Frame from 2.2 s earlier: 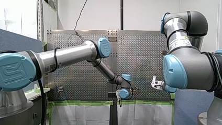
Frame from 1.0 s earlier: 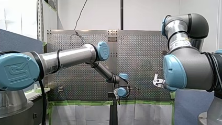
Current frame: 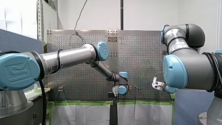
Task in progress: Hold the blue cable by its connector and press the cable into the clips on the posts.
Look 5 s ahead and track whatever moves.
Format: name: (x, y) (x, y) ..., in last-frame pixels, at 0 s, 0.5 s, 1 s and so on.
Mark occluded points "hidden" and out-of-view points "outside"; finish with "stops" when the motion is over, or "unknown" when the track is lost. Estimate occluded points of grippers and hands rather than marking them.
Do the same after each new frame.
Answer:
robot's left gripper: (126, 86) (127, 86) (127, 88) (131, 88) (134, 93) (138, 91) stops

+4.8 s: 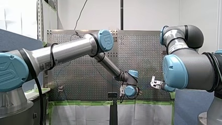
robot's left gripper: (137, 90) (139, 90) (138, 82) (134, 75) (131, 71) (129, 67) (125, 63) (122, 59) (117, 57) (111, 54) (107, 61)

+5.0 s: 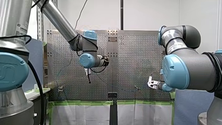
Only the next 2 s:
robot's left gripper: (107, 61) (103, 71) stops

